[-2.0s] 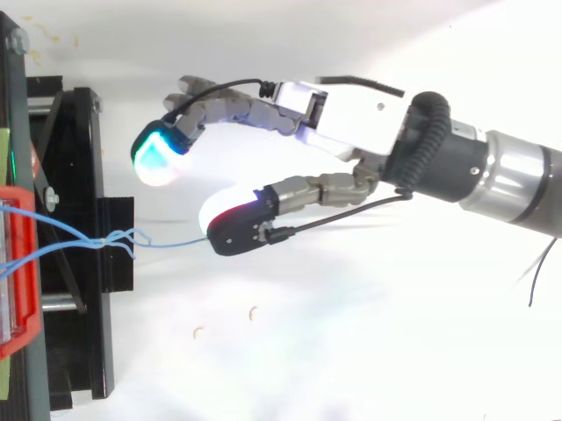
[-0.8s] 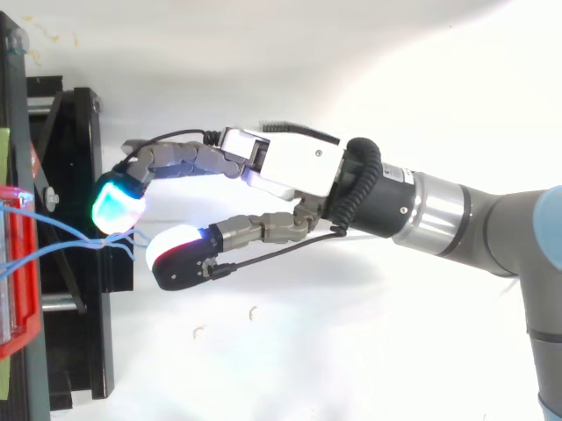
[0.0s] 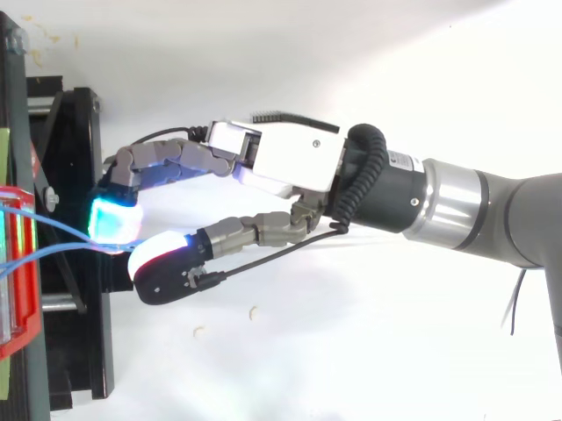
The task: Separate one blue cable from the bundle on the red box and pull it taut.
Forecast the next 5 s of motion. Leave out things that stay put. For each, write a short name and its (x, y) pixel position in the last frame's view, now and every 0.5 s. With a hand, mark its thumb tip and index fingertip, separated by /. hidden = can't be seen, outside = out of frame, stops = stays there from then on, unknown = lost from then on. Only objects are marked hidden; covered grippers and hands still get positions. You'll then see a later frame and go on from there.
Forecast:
blue cable: (84, 246) (93, 250) (103, 259) (114, 270) (124, 286) (128, 287) (129, 268) (133, 268) (119, 276) (123, 276) (121, 281)
blue cable: (82, 235) (90, 239) (100, 249) (111, 262) (120, 285) (122, 290) (121, 264) (119, 263) (111, 275) (115, 273) (113, 280)
kinked blue cable: (100, 247) (100, 253) (102, 261) (103, 269) (104, 282) (101, 290) (99, 285) (104, 292) (99, 280) (101, 290) (102, 281)
five-fingered robot hand: (133, 270)/(112, 247) (129, 287)/(116, 263) (131, 299)/(118, 279) (131, 305)/(124, 290) (138, 319)/(133, 298) (147, 328)/(142, 299) (141, 316)/(143, 298) (135, 304)/(142, 297) (143, 331)/(137, 300) (128, 320)/(134, 301) (125, 314)/(134, 302)

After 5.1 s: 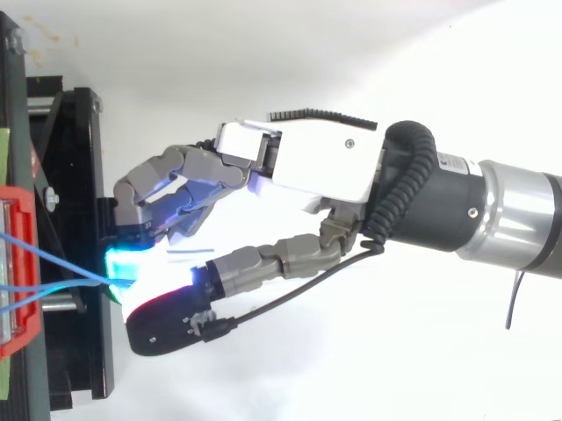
blue cable: (121, 282) (126, 293) (124, 284) (130, 289) (131, 301) (124, 303) (129, 292) (133, 300) stops
blue cable: (112, 282) (129, 294) (115, 280) (117, 288) (116, 306) (112, 308) (116, 310) (119, 318) (121, 322) (122, 322) (125, 325)
five-fingered robot hand: (125, 313)/(134, 302) (146, 345)/(136, 308) (127, 329)/(131, 312) (109, 306)/(124, 314) (123, 337)/(120, 319) (136, 344)/(123, 320) (133, 333)/(133, 320) (142, 345)/(138, 325) (148, 347)/(151, 333) (146, 346)/(153, 335) (147, 353)/(152, 340)

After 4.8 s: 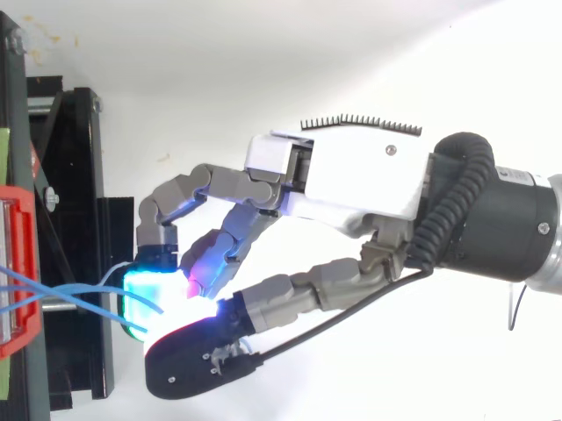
blue cable: (137, 297) (138, 300) (140, 293) (144, 287) (146, 288) (147, 296) (148, 303) (157, 297) (158, 305) (156, 299) (153, 300)
blue cable: (124, 322) (126, 330) (131, 325) (139, 321) (142, 321) (143, 324) (143, 327) (146, 322) (145, 324) (146, 322) (141, 325)
five-fingered robot hand: (146, 347)/(153, 336) (149, 360)/(152, 346) (160, 354)/(165, 343) (170, 347)/(178, 340) (179, 351)/(183, 339) (187, 362)/(184, 340) (195, 373)/(185, 340) (173, 333)/(186, 337) (170, 339)/(186, 340) (169, 340)/(186, 340) (184, 367)/(188, 342)

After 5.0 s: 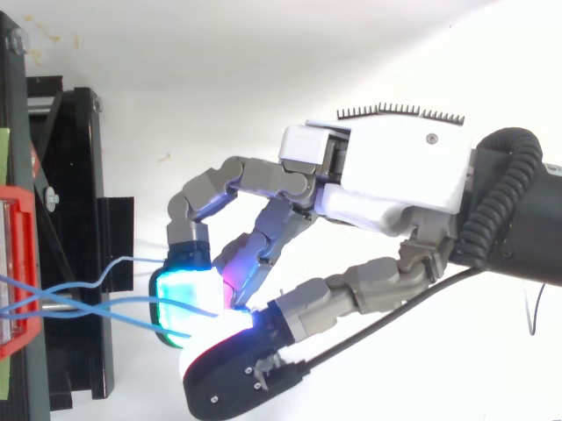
blue cable: (153, 300) (148, 298) (150, 299) (152, 300) (154, 301) (156, 298) (158, 295) (158, 299) (158, 306) (157, 318) (157, 323)
blue cable: (141, 325) (138, 340) (140, 341) (143, 342) (145, 343) (150, 341) (117, 315) (83, 301) (91, 313) (91, 337) (88, 339)
kinked blue cable: (97, 281) (97, 282) (98, 282) (98, 282) (98, 282) (98, 282) (98, 282) (99, 282) (99, 283) (102, 291) (99, 284)
five-fingered robot hand: (184, 367)/(188, 342) (199, 386)/(182, 345) (187, 370)/(181, 344) (175, 355)/(181, 343) (162, 339)/(181, 342) (171, 331)/(191, 337) (181, 326)/(203, 333) (195, 334)/(215, 338) (208, 343)/(220, 346) (208, 364)/(213, 361) (203, 375)/(210, 365)

